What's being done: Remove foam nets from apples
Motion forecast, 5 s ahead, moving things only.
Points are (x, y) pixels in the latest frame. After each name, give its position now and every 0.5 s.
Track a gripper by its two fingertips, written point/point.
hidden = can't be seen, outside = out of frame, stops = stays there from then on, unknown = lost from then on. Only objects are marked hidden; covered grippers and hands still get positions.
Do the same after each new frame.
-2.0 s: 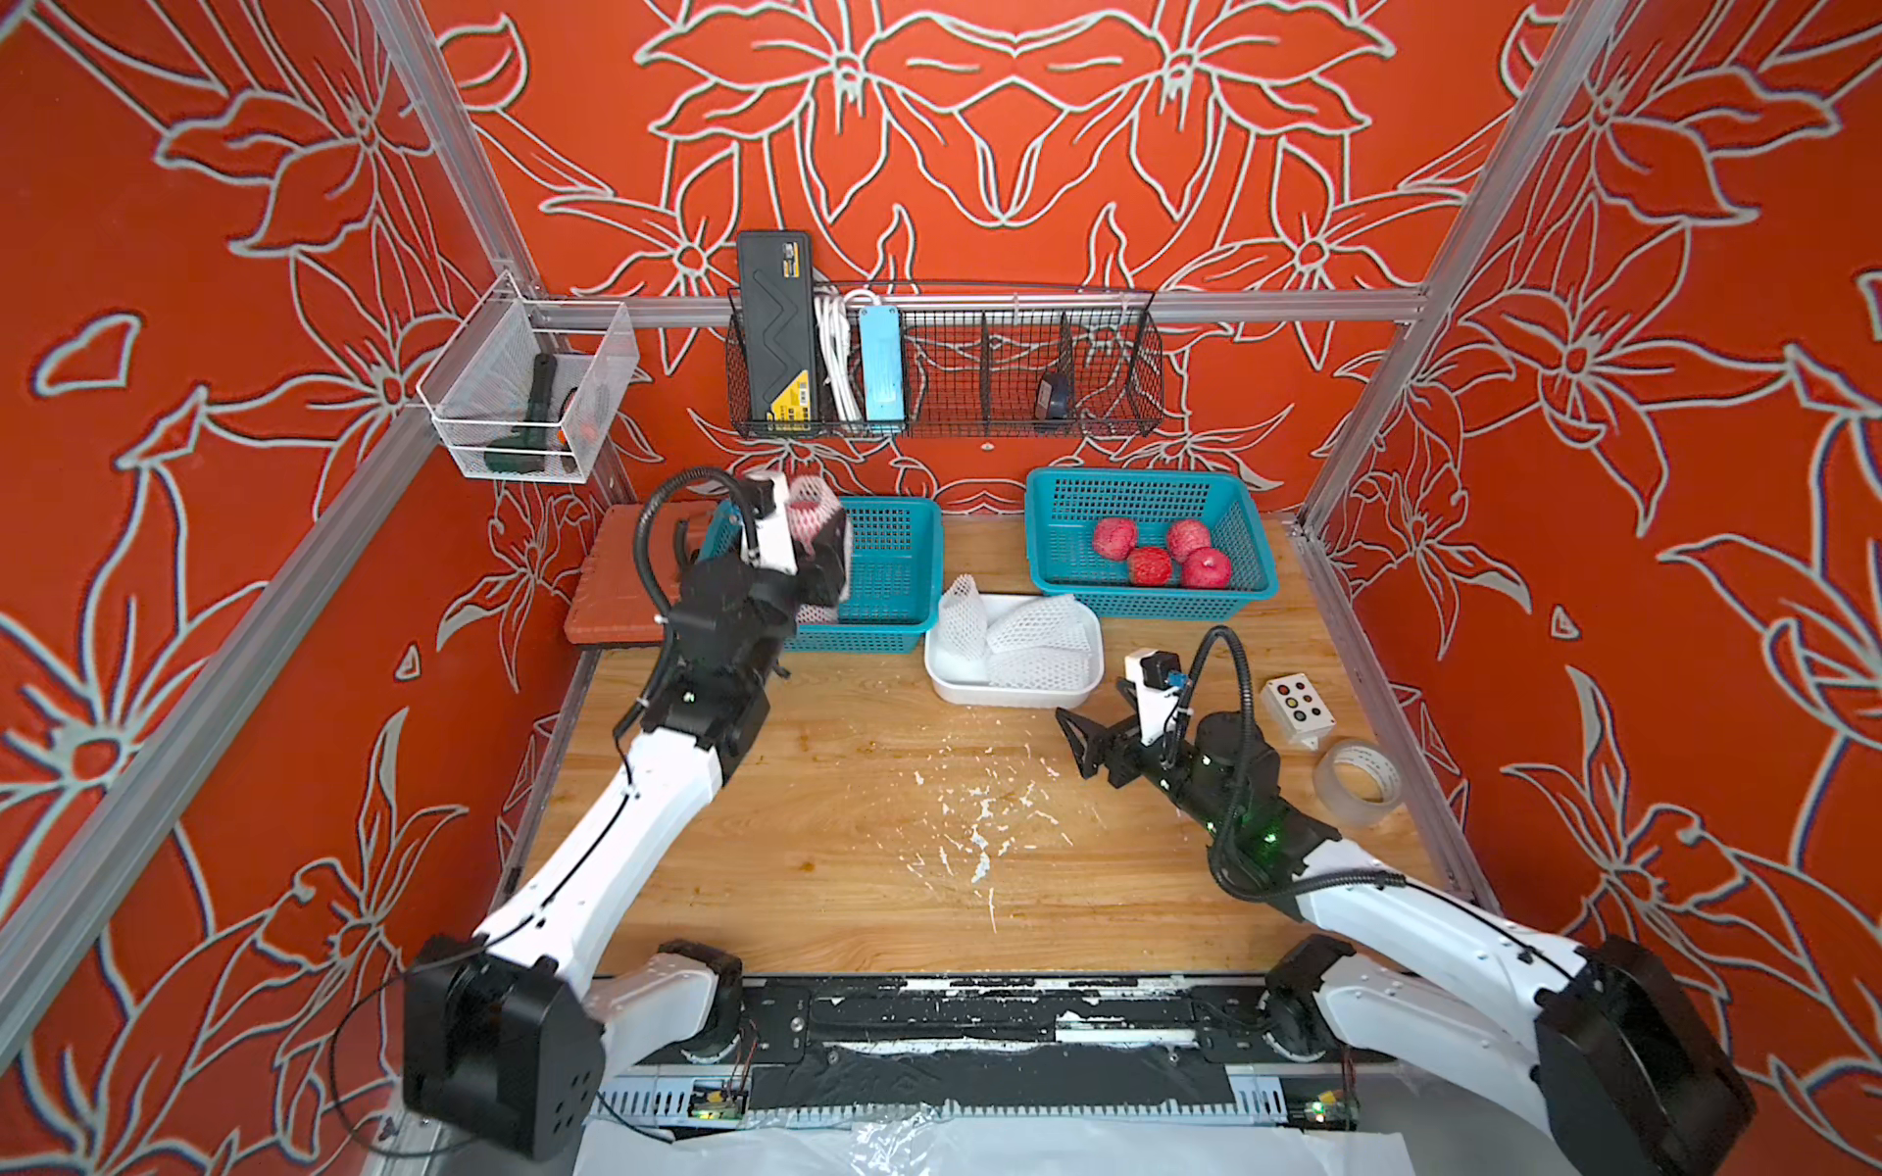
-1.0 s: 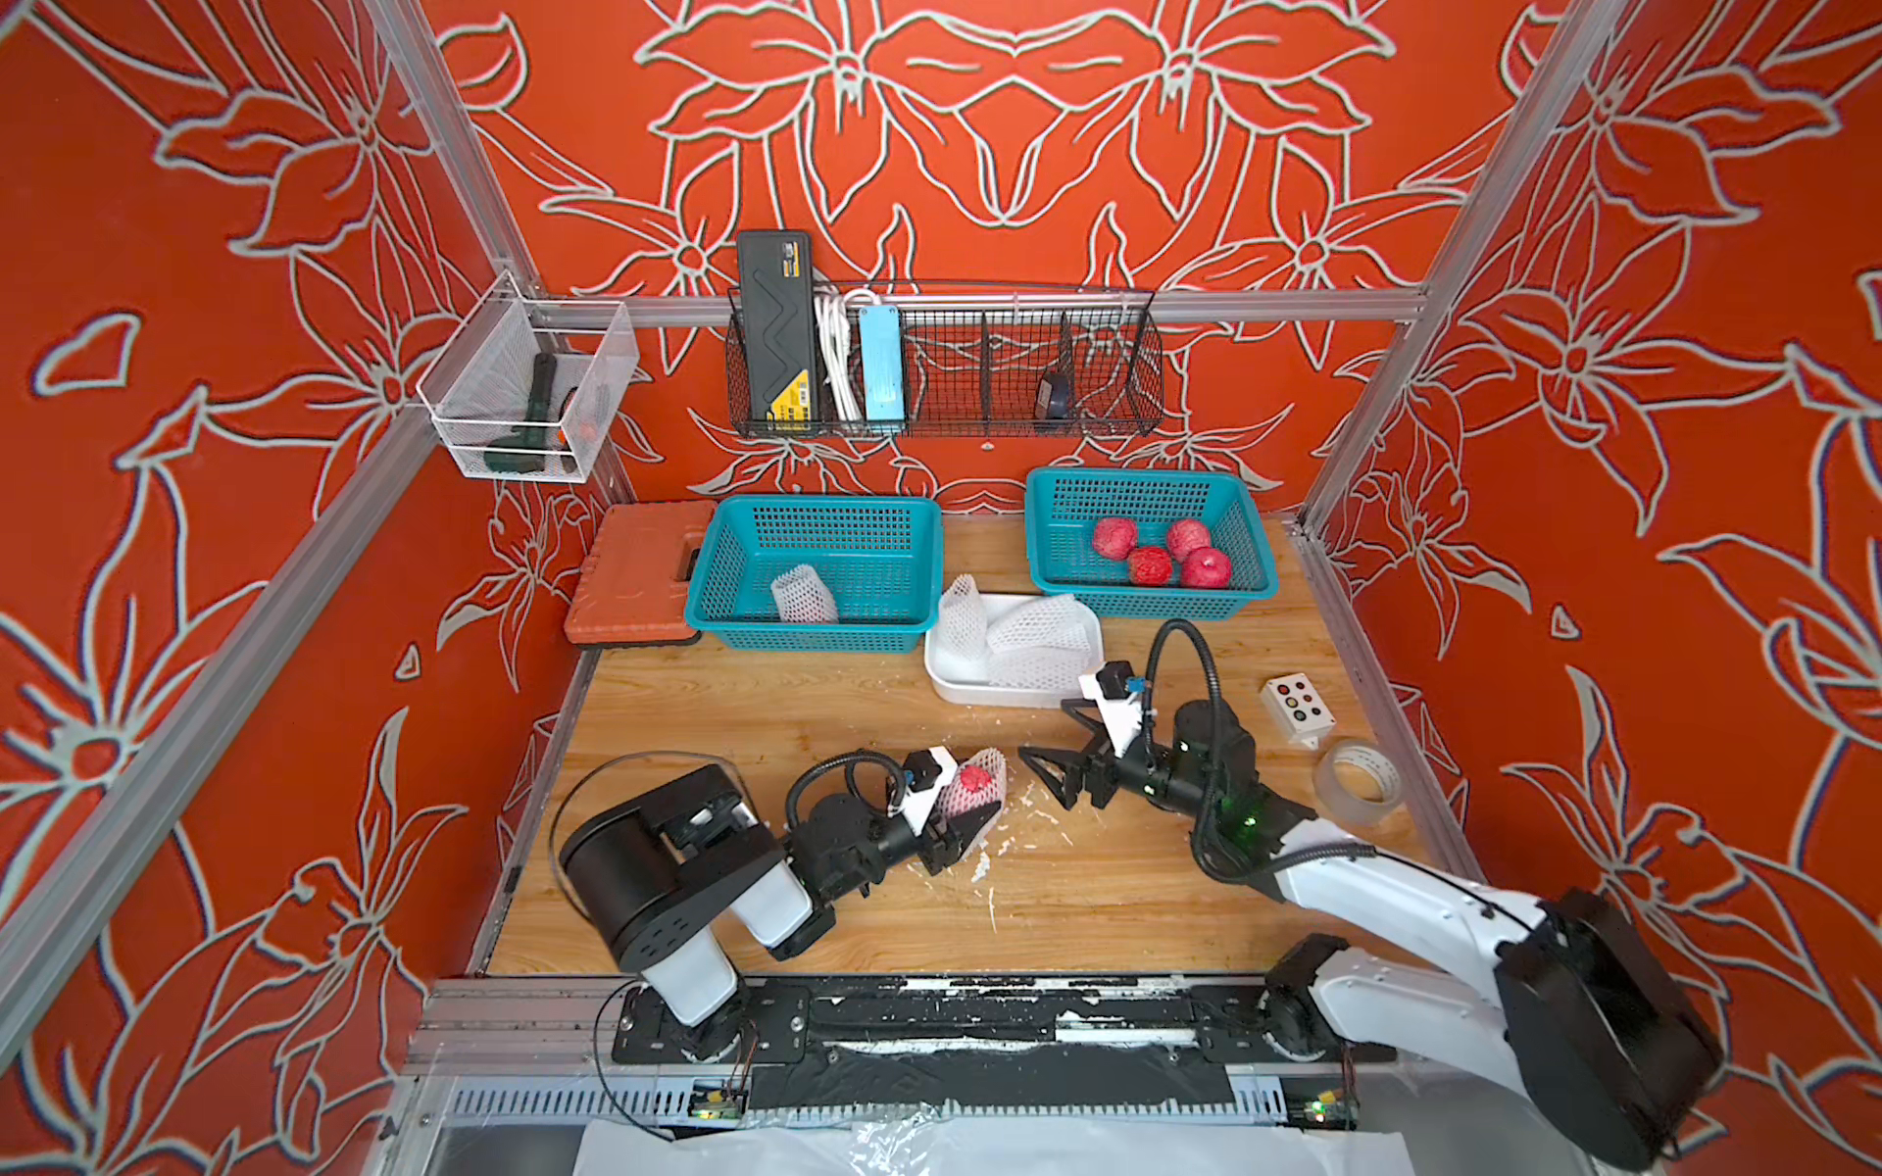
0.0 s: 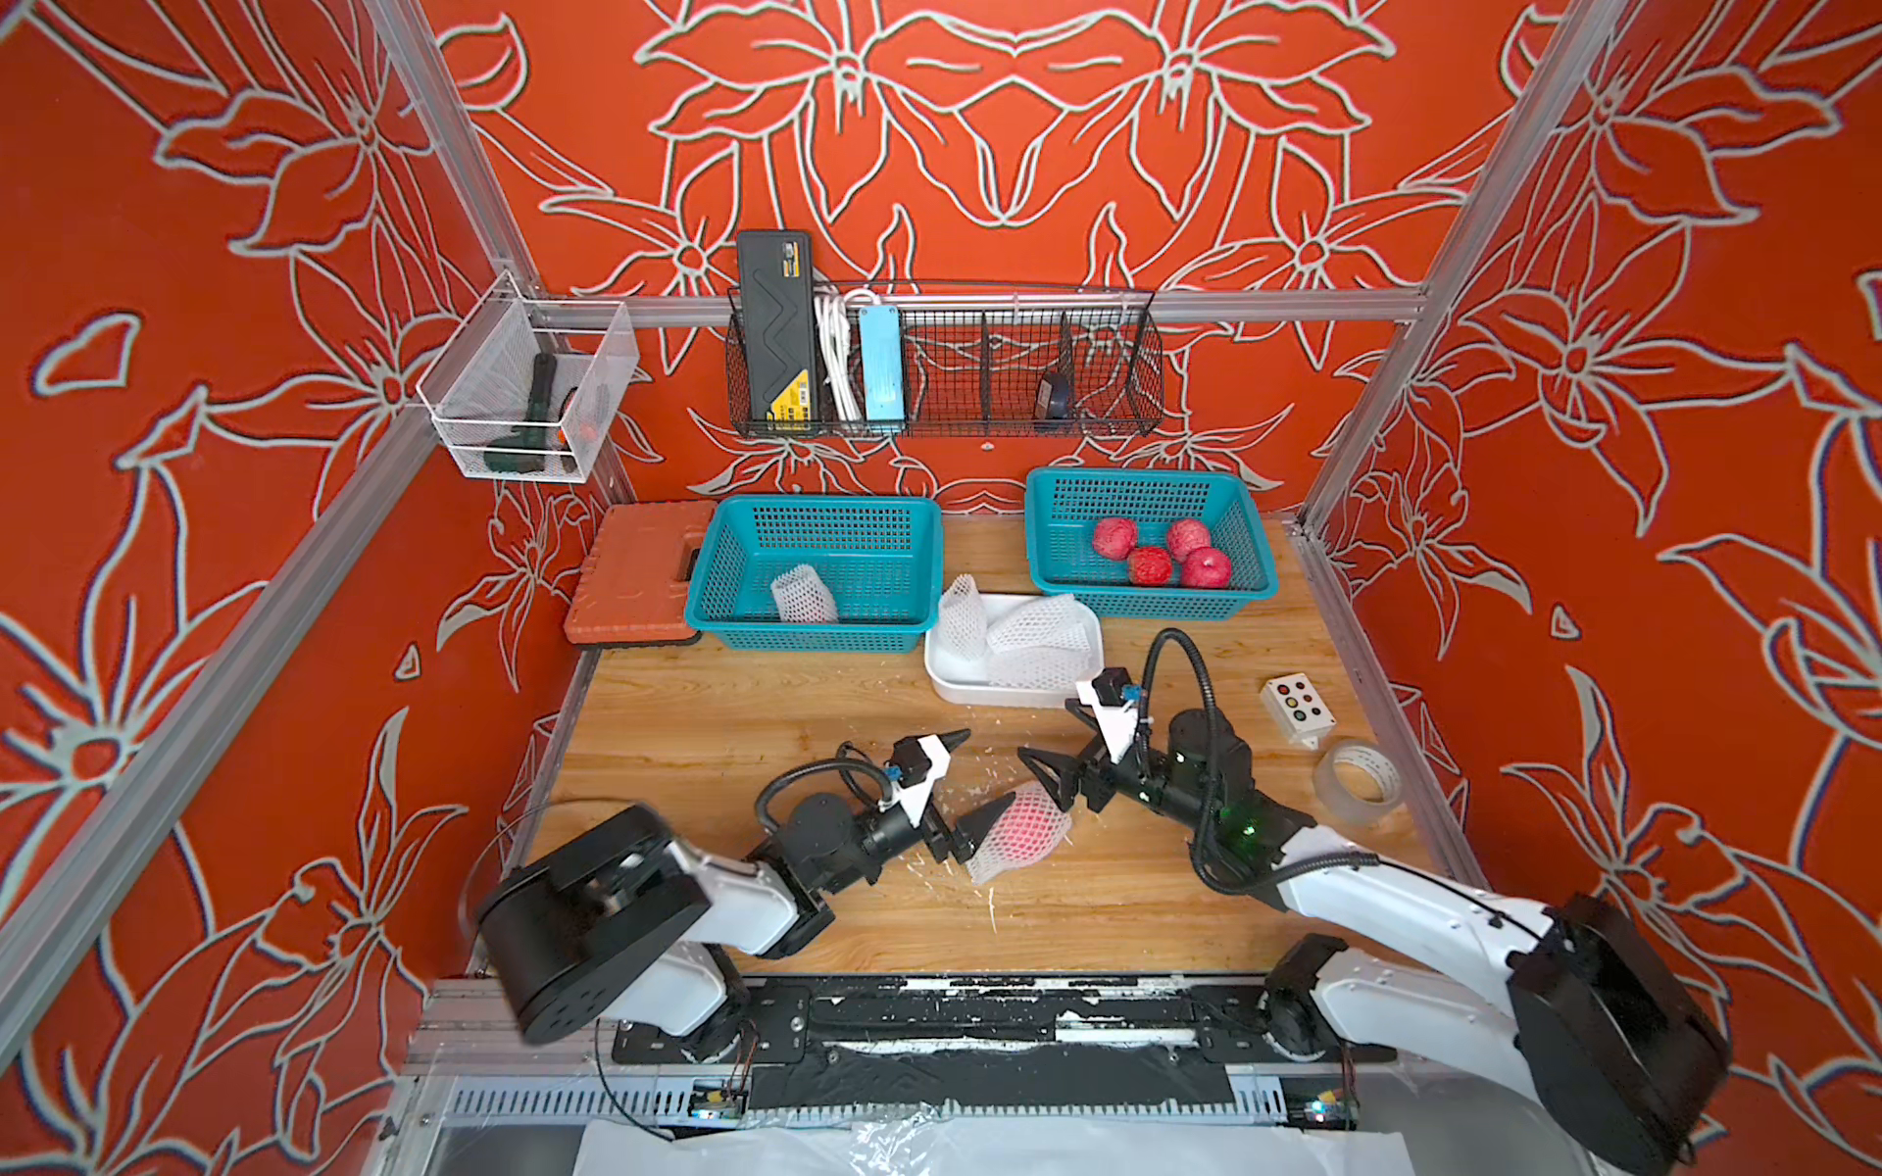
pinkish red apple: (1023, 832) (1036, 853) (1036, 856) hidden (1047, 829) (1045, 829) (1047, 829) hidden (1069, 783) (1059, 753) (1061, 736)
white foam net: (1017, 835) (1030, 856) (1025, 858) hidden (1041, 835) (1039, 835) (1037, 833) (1008, 810) (1000, 721) (1018, 626) (1009, 631)
left gripper: (968, 732)/(1012, 797) (900, 753)/(952, 810) (889, 771)/(942, 818) (866, 783)/(915, 809) (852, 789)/(899, 799) (848, 787)/(895, 792) (847, 784)/(894, 790) (855, 769)/(902, 776) (867, 729)/(915, 739) (860, 709)/(912, 720) (859, 710)/(912, 722)
right gripper: (1017, 750)/(1067, 703) (1036, 768)/(1091, 726) (998, 887)/(1015, 826) (1009, 943)/(1000, 875) (1017, 928)/(1005, 876) (1007, 903)/(1001, 871) (1008, 885)/(1004, 870) (1016, 836)/(1009, 819) (1010, 717)/(1011, 706) (1011, 607)/(1021, 600) (1003, 626)/(1011, 615)

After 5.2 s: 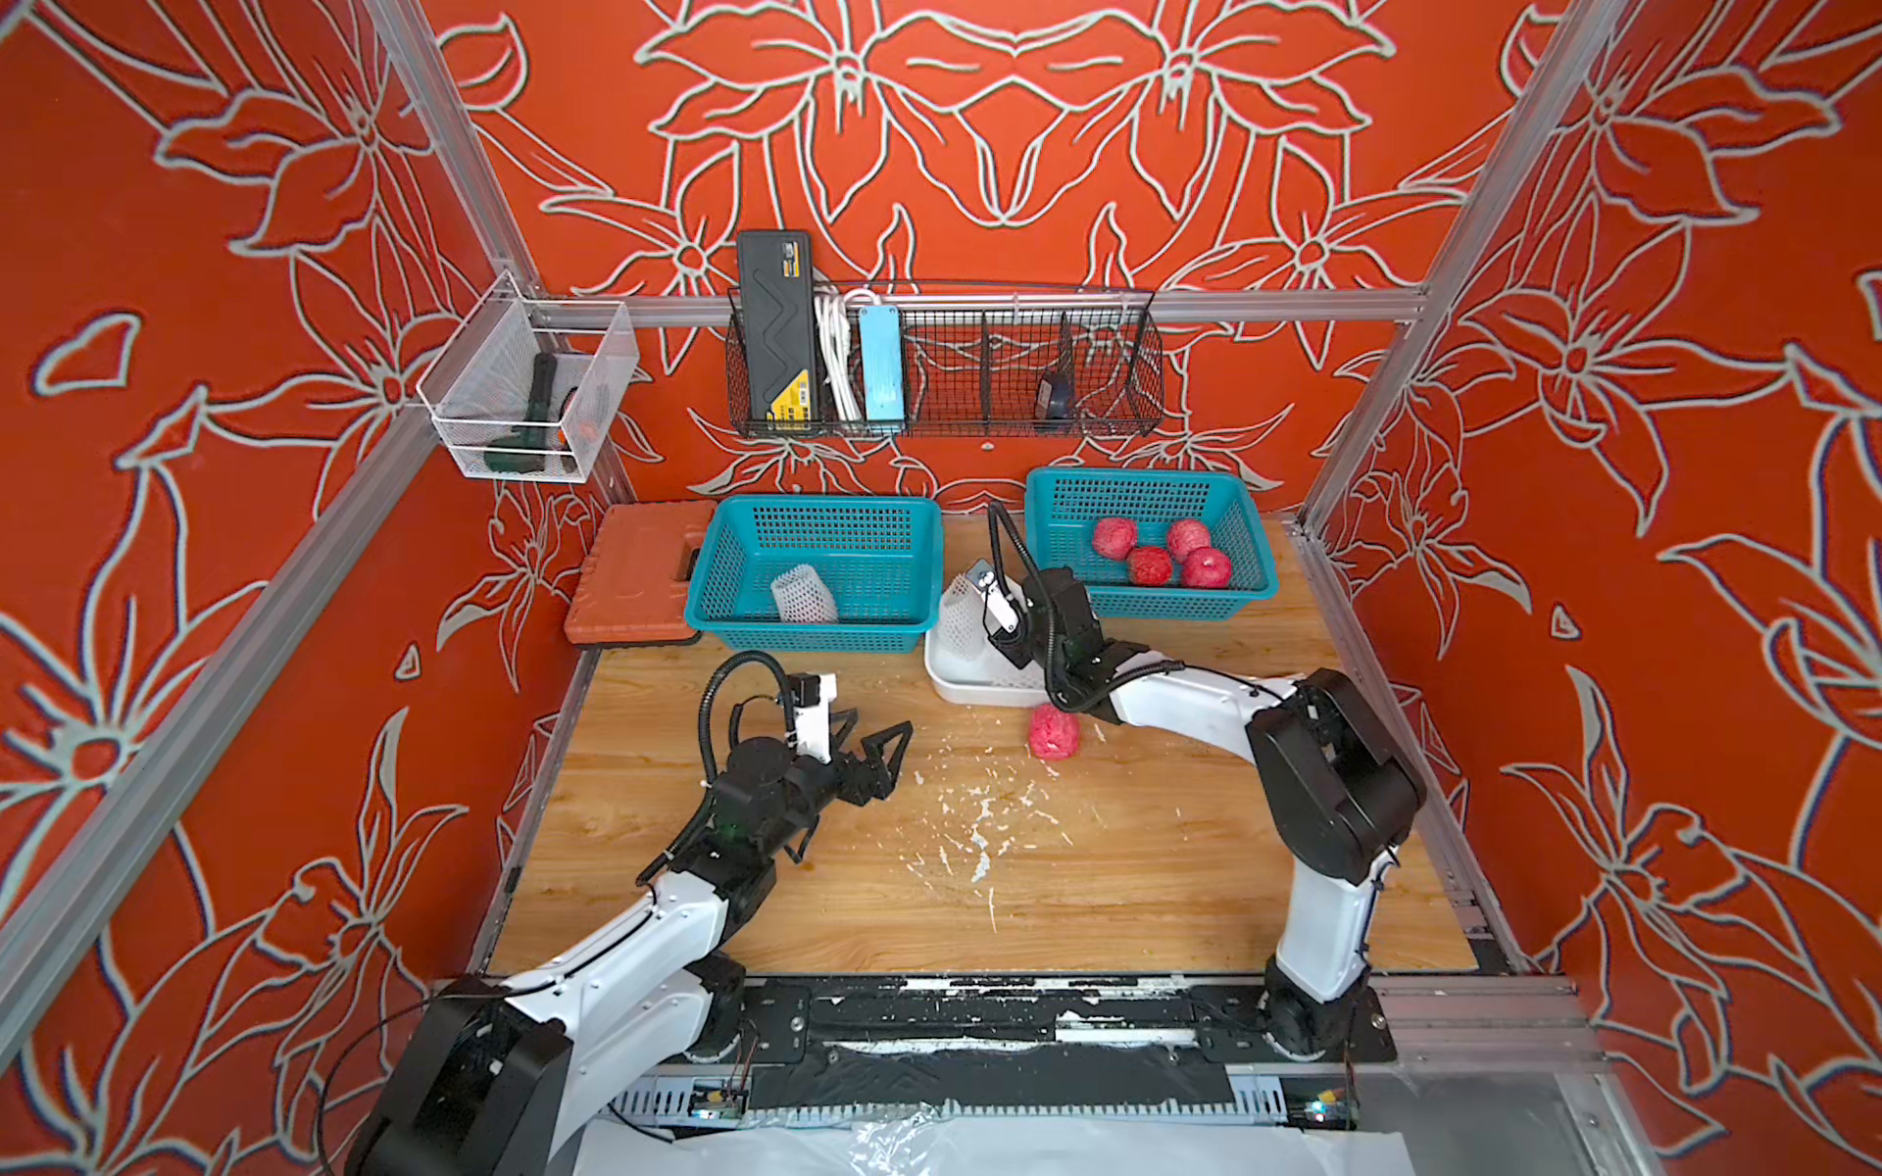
white foam net: (994, 635) (977, 642) (966, 650) (957, 657) stops
left gripper: (859, 711)/(912, 723) (856, 714)/(912, 726) (856, 715)/(912, 727) (856, 717)/(912, 728) (858, 713)/(914, 726) (870, 694)/(923, 711) (865, 703)/(917, 714) (862, 703)/(914, 714) (862, 700)/(917, 720) (902, 731)/(958, 769) (935, 756)/(991, 808)
right gripper: (991, 641)/(997, 629) (981, 658)/(987, 641) (989, 639)/(1004, 620) (1002, 612)/(1028, 589) (998, 606)/(1030, 582) (976, 635)/(1006, 609) (970, 644)/(994, 617) (970, 647)/(994, 617) (1009, 606)/(1050, 582) (1023, 681)/(1063, 651) (1032, 741)/(1071, 705)

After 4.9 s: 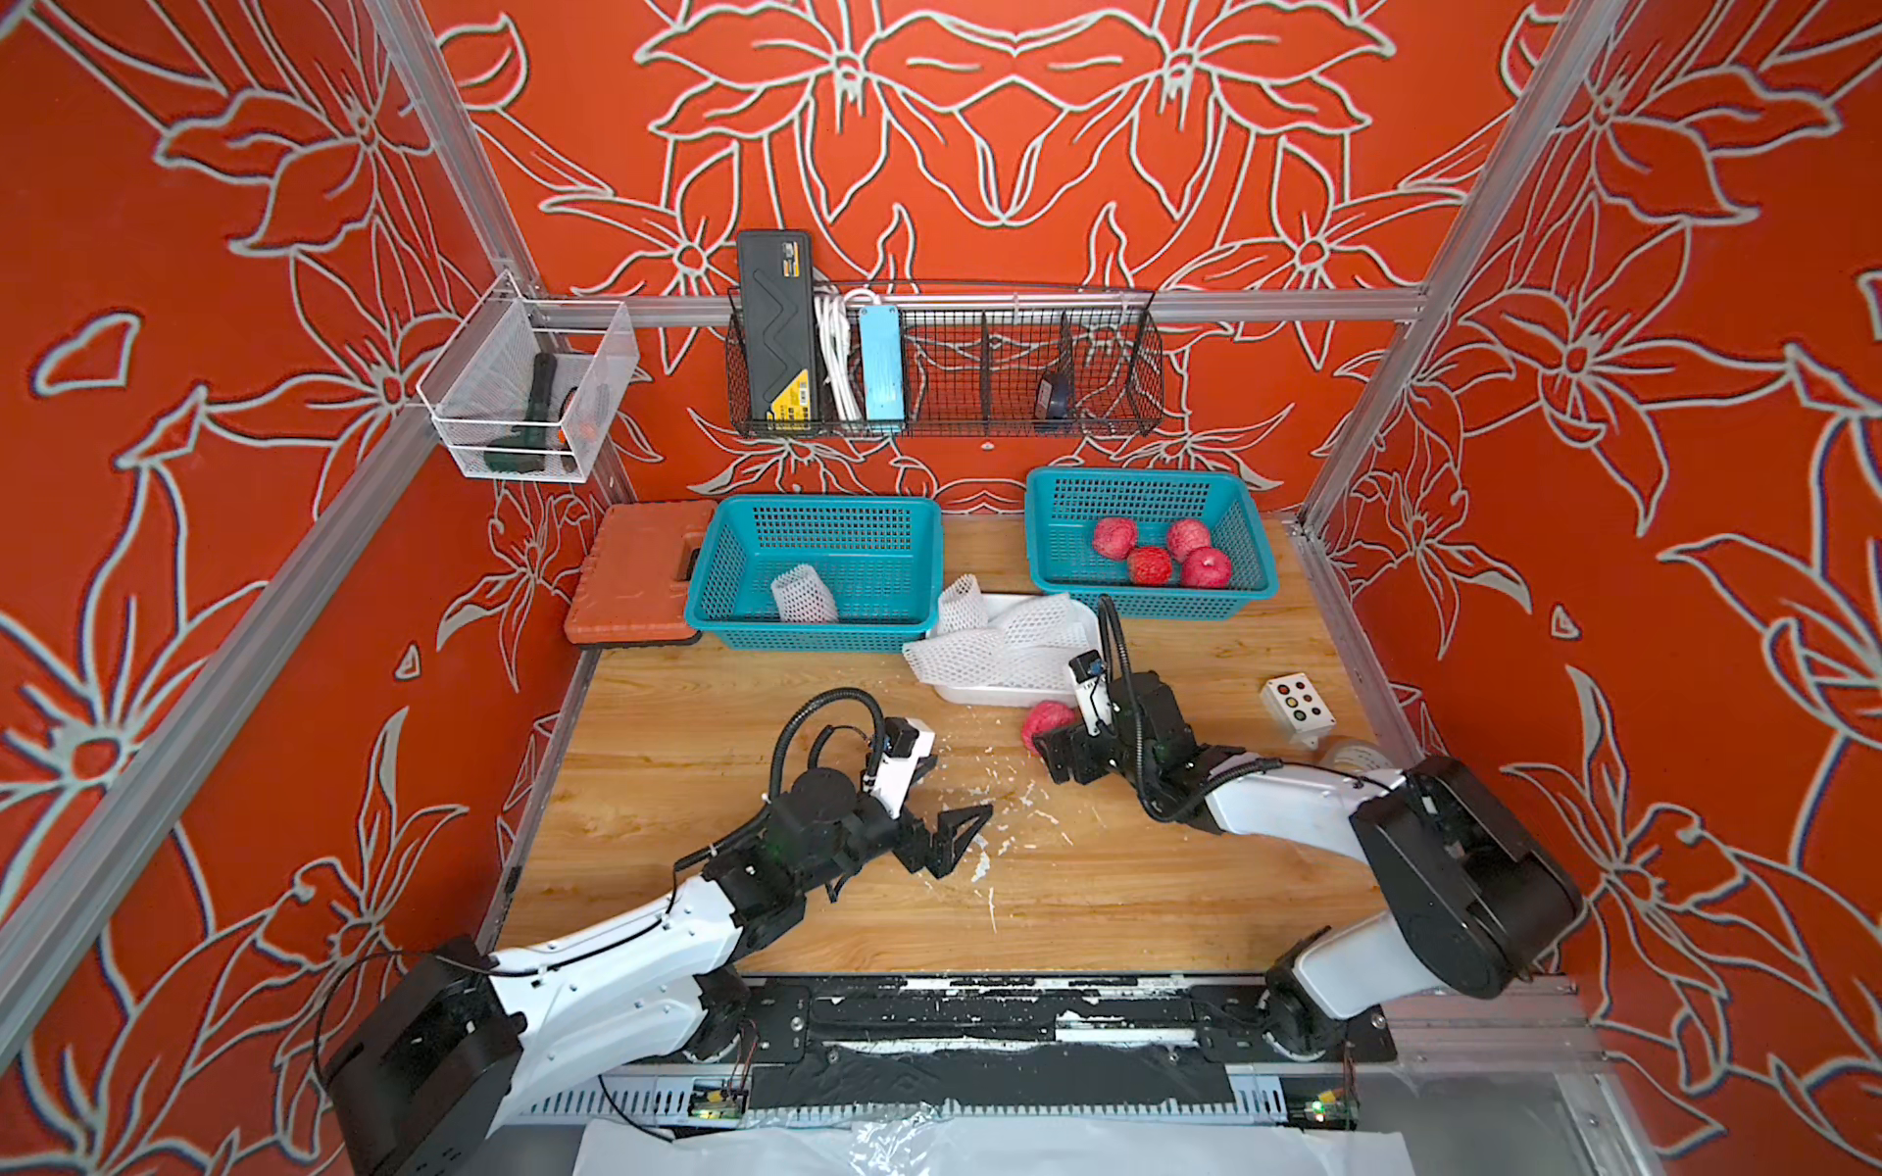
pinkish red apple: (1047, 729) (1042, 727) (1037, 717) (1067, 644) (1130, 552) (1164, 526) (1156, 515) (1151, 532) stops
left gripper: (935, 756)/(991, 808) (932, 760)/(989, 813) (925, 763)/(982, 819) (948, 721)/(1001, 790) (1005, 673)/(1057, 747) (1024, 671)/(1077, 738) (971, 661)/(1031, 715) (877, 654)/(946, 680) (826, 597)/(894, 607) (781, 538)/(839, 542) (802, 534)/(854, 539)
right gripper: (1035, 741)/(1073, 706) (1024, 740)/(1064, 703) (1022, 729)/(1062, 693) (1049, 658)/(1093, 626) (1114, 560)/(1156, 536) (1148, 529)/(1187, 509) (1146, 505)/(1188, 486) (1159, 488)/(1203, 473) (1117, 540)/(1166, 524) (1023, 685)/(1082, 651) (1038, 748)/(1099, 709)

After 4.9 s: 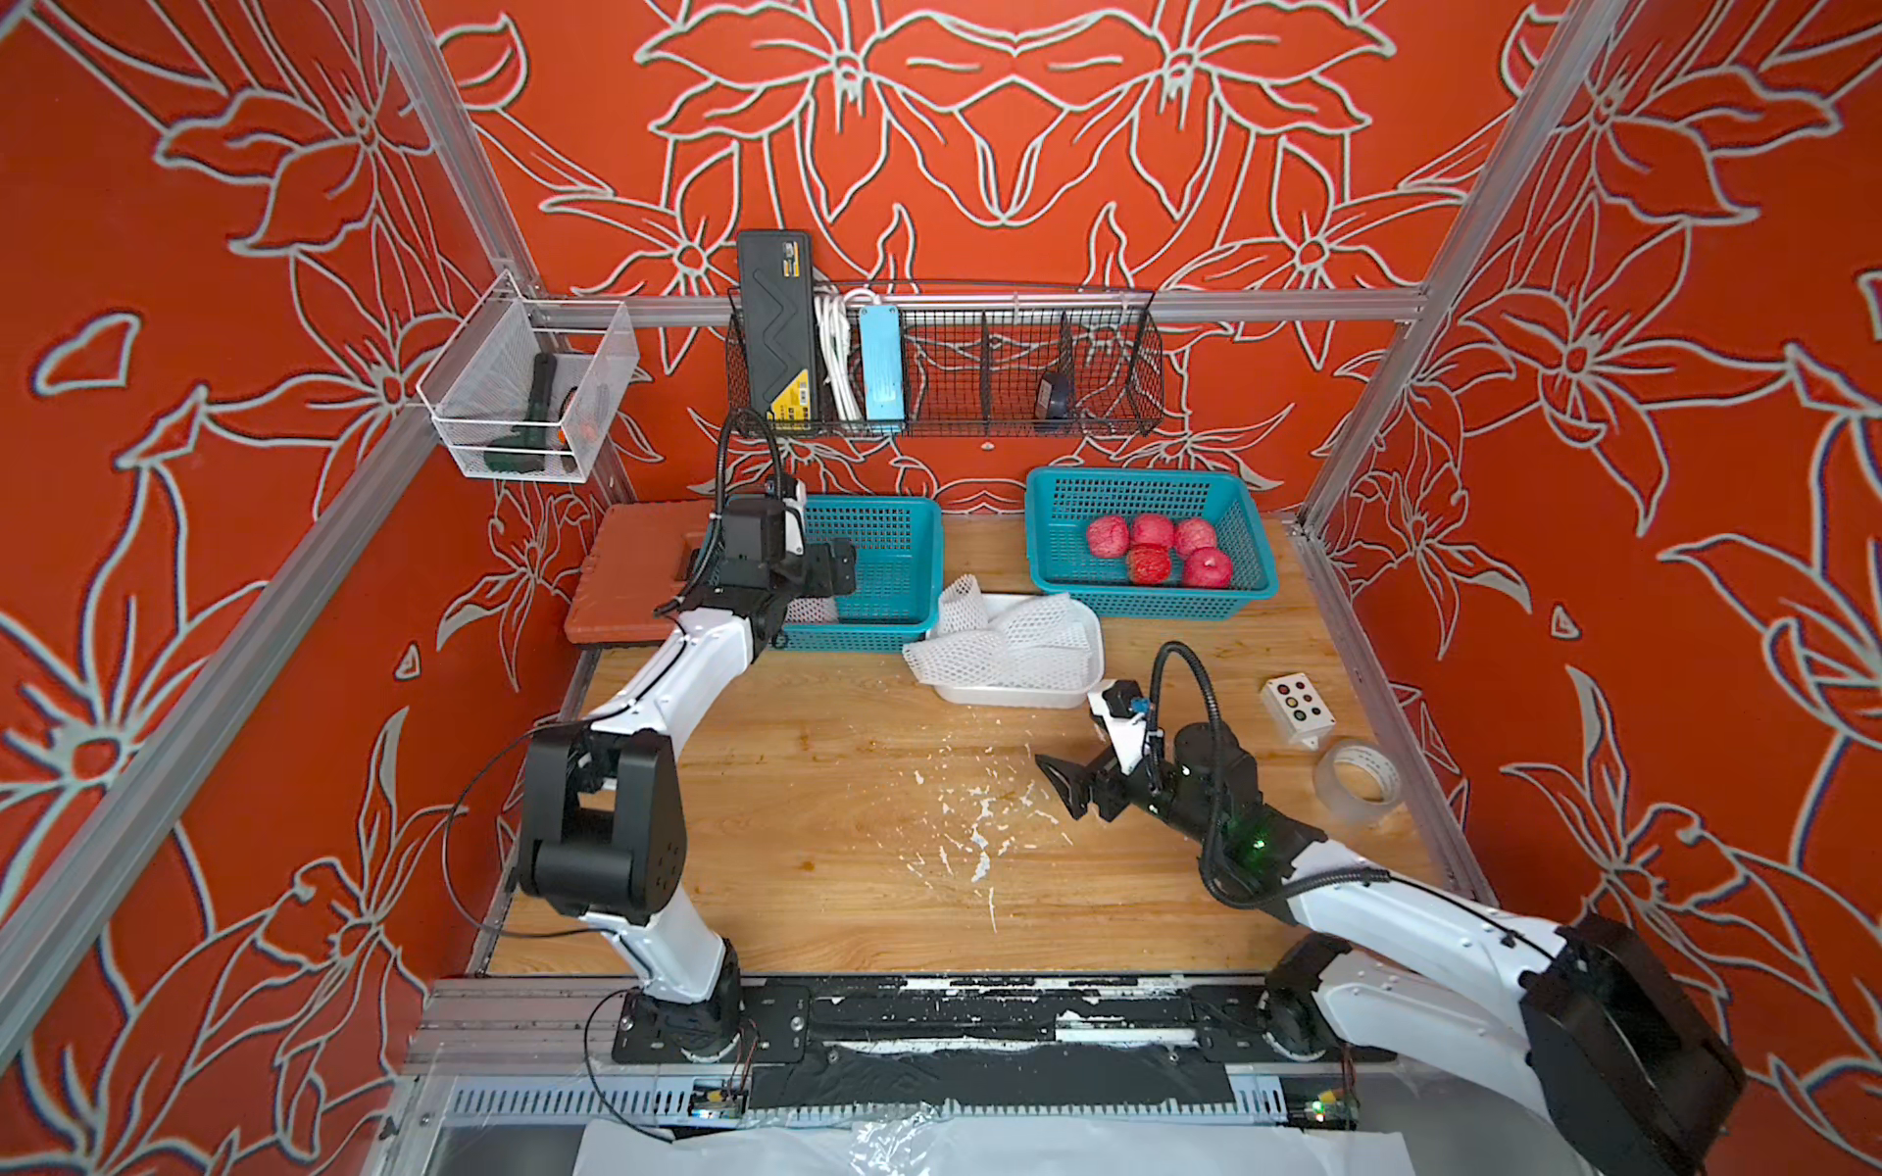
left gripper: (800, 538)/(853, 544) (803, 539)/(855, 541) (802, 567)/(854, 568) (803, 571)/(852, 574) (795, 550)/(843, 553) (787, 554)/(836, 556) (783, 586)/(833, 585) (786, 597)/(833, 594) (792, 589)/(829, 586) (801, 577)/(829, 574) (827, 560)/(851, 558)

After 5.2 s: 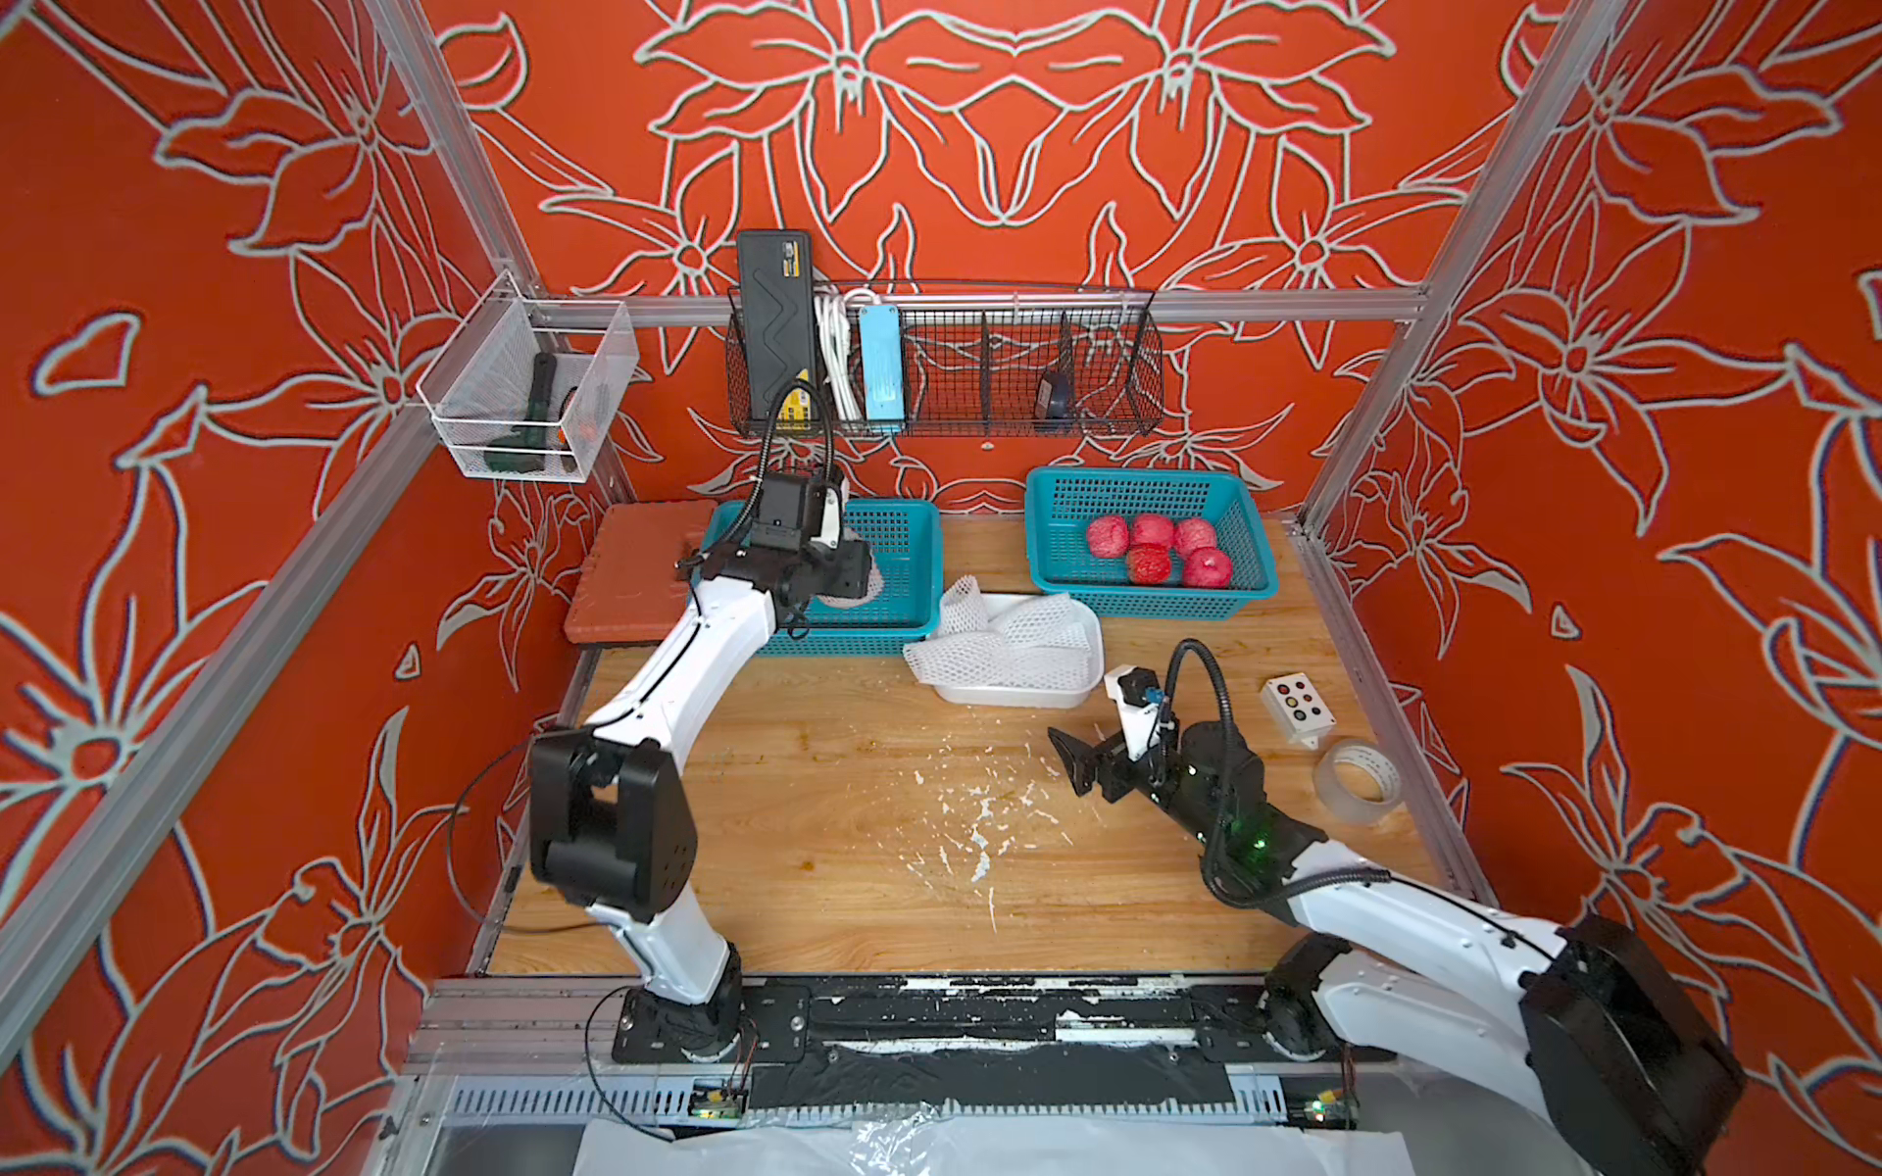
deep red apple: (847, 579) (918, 706) (961, 782) stops
white foam net: (847, 576) (918, 703) (961, 779) (975, 781) (977, 782) (974, 782) (973, 782) (973, 782) (973, 782) (975, 771) (993, 699)
left gripper: (844, 553)/(867, 550) (919, 683)/(939, 692) (976, 762)/(994, 777) (996, 766)/(1016, 783) (1008, 748)/(1031, 775) (998, 662)/(1037, 725) (882, 691)/(946, 717) (856, 730)/(921, 747) (850, 755)/(912, 769) (851, 751)/(913, 766) (867, 730)/(929, 752)
right gripper: (1047, 729)/(1109, 697) (1062, 721)/(1130, 691) (1077, 717)/(1142, 688) (1081, 711)/(1148, 686) (1082, 711)/(1150, 685) (1080, 717)/(1145, 688) (1049, 733)/(1113, 698) (994, 762)/(1042, 720) (955, 775)/(986, 736) (958, 747)/(975, 730) (990, 670)/(1006, 658)

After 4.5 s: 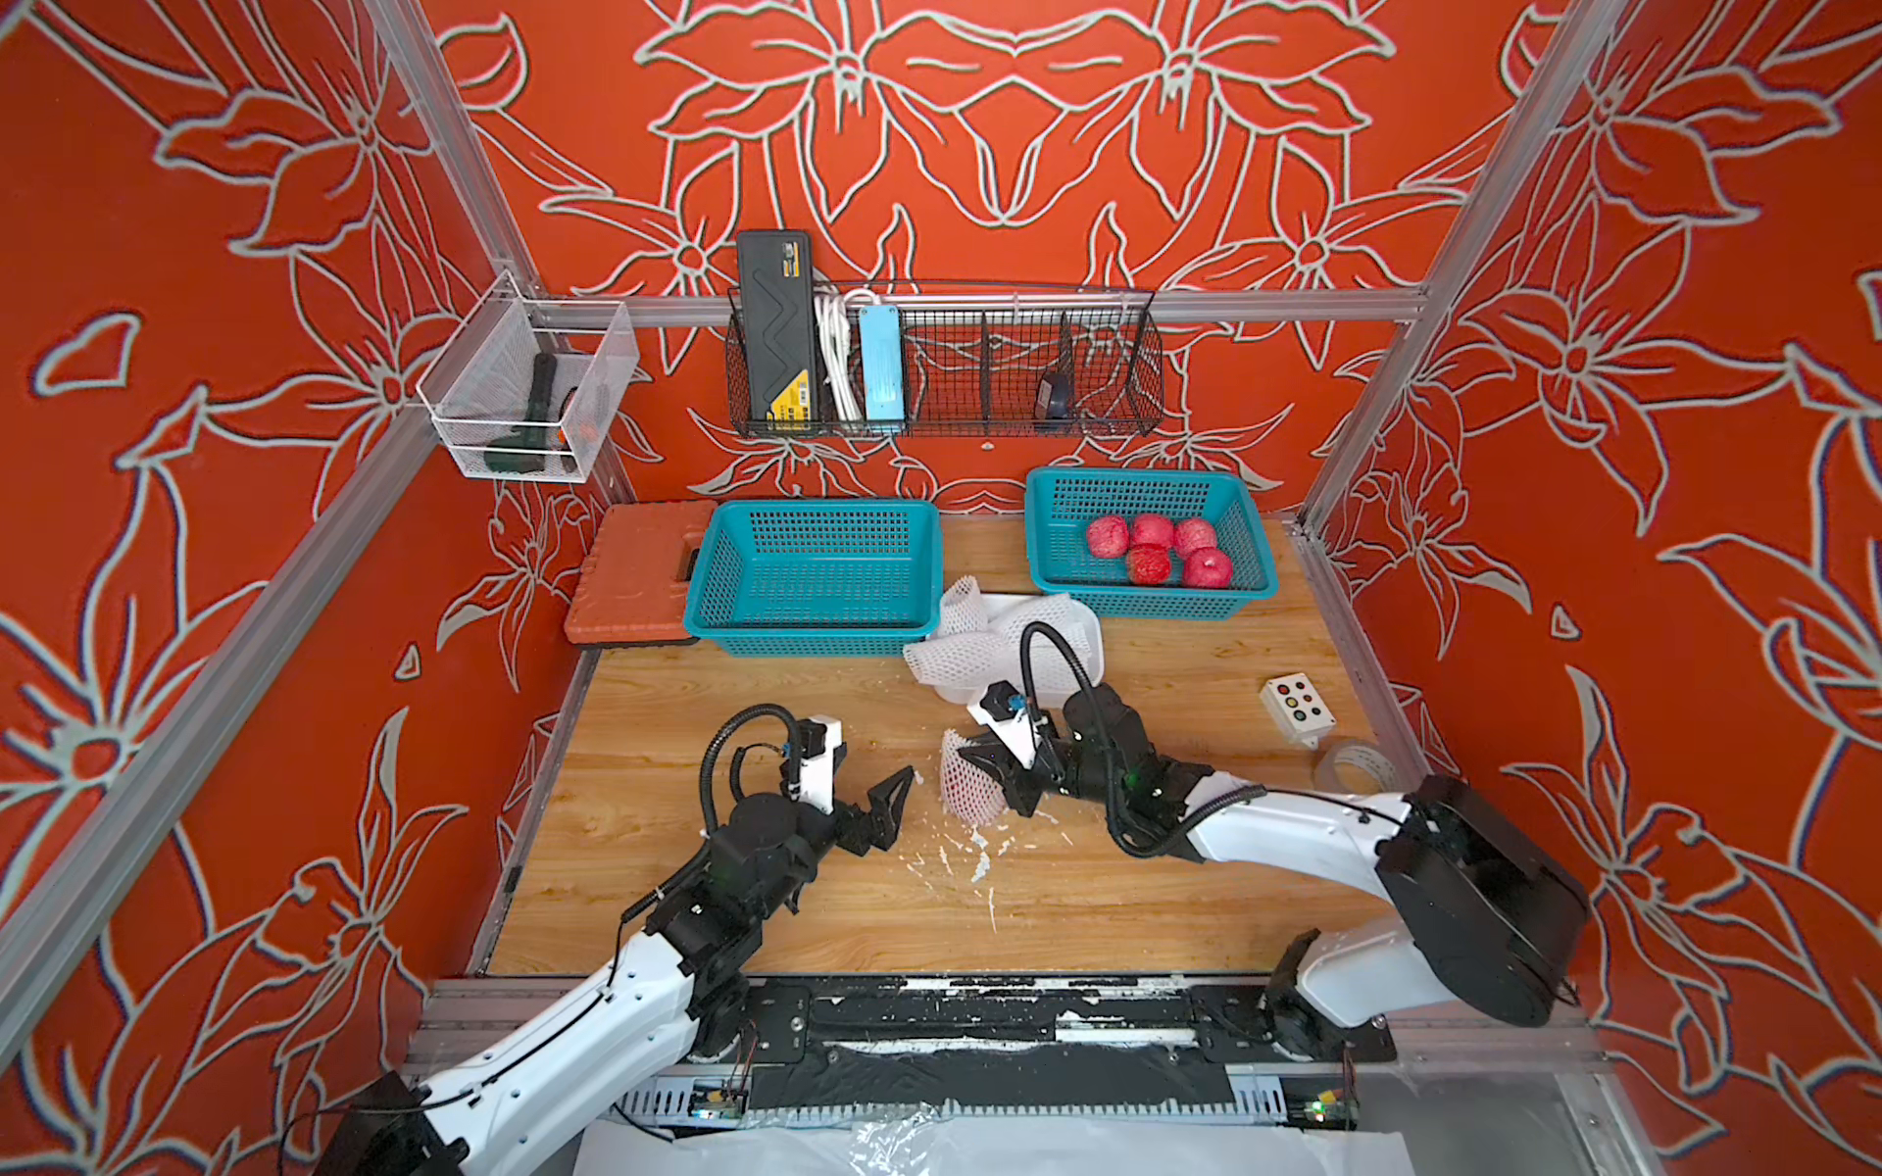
white foam net: (973, 776) (992, 704) (1010, 632) (1027, 612) (1043, 626) (1061, 637) (1096, 638) (1131, 643) (1158, 654) (1186, 665) (1195, 650)
left gripper: (850, 753)/(912, 767) (866, 732)/(928, 753) (882, 711)/(943, 738) (891, 704)/(952, 734) (895, 707)/(956, 736) (899, 709)/(961, 740) stops
right gripper: (956, 753)/(973, 735) (988, 675)/(1004, 663) (1019, 598)/(1035, 590) (1039, 575)/(1057, 566) (1049, 587)/(1073, 574) (1060, 600)/(1090, 583) (1068, 599)/(1104, 585) (1088, 604)/(1123, 590) (1126, 621)/(1153, 602) (1163, 638)/(1182, 615) (1180, 639)/(1194, 619)

